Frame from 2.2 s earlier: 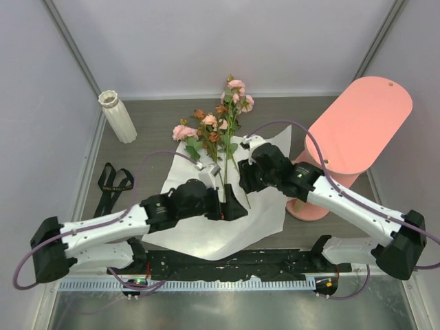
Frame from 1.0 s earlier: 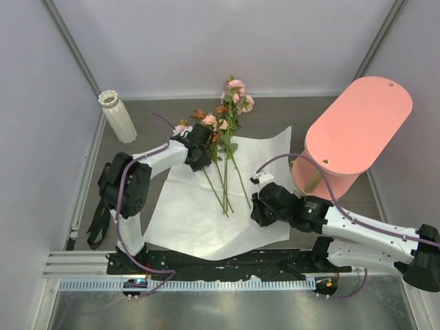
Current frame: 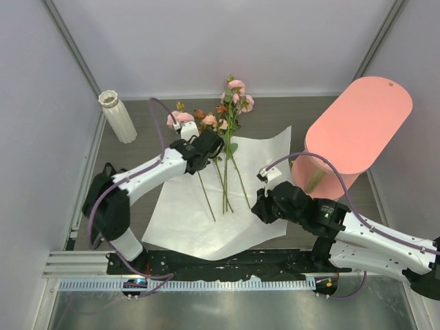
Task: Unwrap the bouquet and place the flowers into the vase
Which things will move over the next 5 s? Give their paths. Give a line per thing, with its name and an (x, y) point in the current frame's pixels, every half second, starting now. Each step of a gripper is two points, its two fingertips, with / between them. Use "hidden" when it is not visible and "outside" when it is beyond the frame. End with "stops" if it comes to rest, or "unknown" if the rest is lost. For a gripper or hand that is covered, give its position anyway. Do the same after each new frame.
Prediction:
pink rose stem with two blooms and a bud: (190, 150) (137, 82) (85, 39) (61, 19) (65, 33) (68, 41) (77, 54) (80, 65) (83, 70) (82, 76) (82, 81)
white ribbed vase: (118, 118) (118, 118) (118, 118) (118, 118) (118, 118) (118, 118) (117, 119) (116, 122) (111, 123) stops
robot's left gripper: (194, 163)/(195, 163) (149, 115)/(150, 114) (94, 54)/(95, 54) (76, 44)/(77, 44) (77, 52)/(78, 51) (81, 61)/(82, 60) (92, 77)/(92, 77) (96, 90)/(96, 90) (101, 96)/(101, 96) (97, 101)/(101, 97) (93, 108)/(106, 93)

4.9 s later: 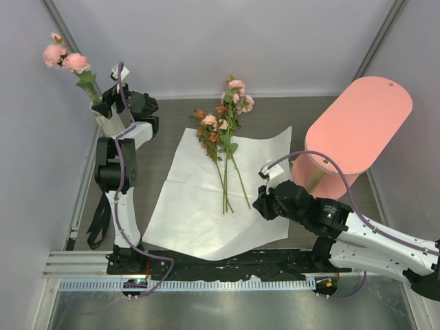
rust-brown rose stem: (214, 150) (214, 150) (214, 150) (214, 150) (214, 150) (214, 150) (214, 150) (212, 140) (206, 130) (198, 131) (195, 134)
robot's left gripper: (92, 106)/(104, 93) (101, 108)/(116, 92) (129, 106)/(153, 95) (161, 109)/(192, 111) (145, 60)/(181, 61) (147, 121)/(177, 120) (154, 164)/(180, 160) (158, 175)/(183, 174) (180, 168)/(199, 164) (193, 154)/(208, 148) (203, 152)/(207, 150)
robot's right gripper: (254, 204)/(255, 203) (252, 205)/(254, 204) (252, 199)/(254, 197) (233, 187)/(239, 183) (219, 184)/(228, 179) (216, 164)/(224, 162) (214, 167)/(221, 165) (218, 163)/(218, 163) (207, 138)/(207, 138) (207, 162)/(207, 162) (202, 170)/(202, 170)

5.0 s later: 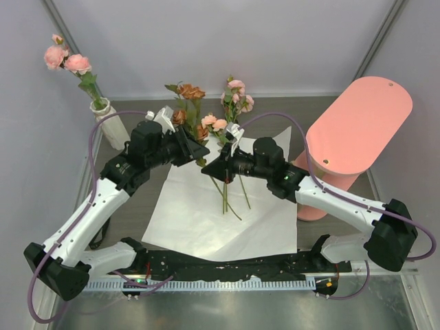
rust-brown rose stem: (199, 138) (159, 97) (87, 30) (74, 36) (64, 43) (72, 58) (86, 77) (92, 88) stops
robot's left gripper: (202, 152)/(208, 149) (168, 121)/(169, 120) (95, 58)/(97, 57) (59, 51)/(60, 49) (70, 60)/(71, 59) (77, 72)/(78, 71) (76, 100)/(96, 81) (115, 140)/(136, 123) (166, 164)/(181, 156) (175, 175)/(187, 170) (175, 177)/(188, 171)
robot's right gripper: (202, 170)/(203, 170) (212, 172)/(223, 164) (233, 168)/(246, 159) (234, 180)/(246, 171) (235, 182)/(247, 173) (235, 182)/(247, 173) (232, 185)/(244, 177) (223, 181)/(232, 176) (222, 169)/(233, 167) (227, 169)/(231, 169) (230, 168)/(230, 168)

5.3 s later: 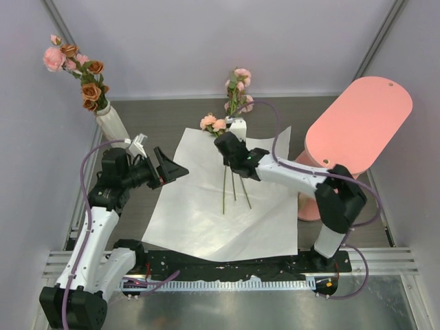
long pink peony stem: (235, 122) (219, 124) (204, 126) (185, 124) (153, 107) (125, 87) (103, 62) (80, 36) (68, 22) (77, 30) (87, 37)
robot's left gripper: (175, 178)/(188, 170) (199, 175)/(211, 171) (203, 155)/(211, 149) (202, 143)/(209, 138) (194, 134)/(195, 133) (133, 114)/(135, 114) (95, 70)/(96, 69) (70, 39)/(71, 38) (72, 33)/(74, 33) (71, 32)/(73, 31) (85, 45)/(86, 45)
robot's right gripper: (231, 154)/(231, 154) (230, 164)/(230, 163) (228, 183)/(228, 183) (228, 186)/(228, 186) (224, 191)/(230, 182) (225, 191)/(237, 180) (227, 189)/(238, 178) stops

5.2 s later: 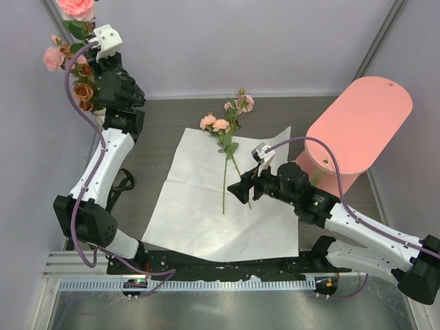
long pink peony stem: (89, 40) (100, 53) (95, 62) (95, 64) (95, 67) (97, 68) (104, 75) (105, 80) stops
robot's left gripper: (86, 50)/(88, 50) (97, 67)/(98, 66) (92, 82)/(93, 81) (94, 87)/(94, 86) (85, 94)/(99, 84) (92, 108)/(115, 95) (102, 123)/(126, 112) (98, 108)/(124, 94) (138, 138)/(158, 126) (191, 177)/(205, 169) (192, 177)/(206, 170)
robot's right gripper: (228, 187)/(241, 176) (228, 187)/(241, 176) (229, 188)/(241, 177) (229, 188)/(241, 177) (228, 189)/(240, 178) (228, 190)/(240, 179) (228, 191)/(240, 180) (224, 188)/(237, 179) (220, 165)/(235, 163) (230, 165)/(240, 163) (237, 172)/(243, 170)

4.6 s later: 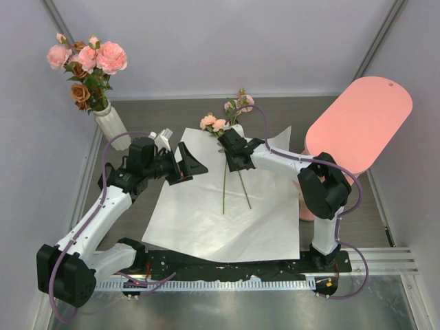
peach rose stem: (226, 151) (226, 151) (224, 151) (213, 129) (198, 137) (195, 145) (159, 124) (117, 104) (74, 84) (58, 69) (70, 66)
robot's left gripper: (192, 177)/(207, 169) (191, 177)/(206, 170) (189, 177)/(204, 170) (190, 170)/(202, 161) (192, 151)/(201, 142) (196, 143)/(199, 140) (165, 123)/(165, 123) (82, 96)/(83, 95) (41, 75)/(42, 74) (46, 55)/(47, 54) (57, 56)/(58, 55)
robot's right gripper: (236, 167)/(244, 164) (237, 175)/(242, 174) (240, 176)/(240, 176) (234, 155)/(234, 155) (222, 179)/(222, 179) (219, 187)/(219, 187) (222, 187)/(232, 177) (224, 185)/(235, 175) stops

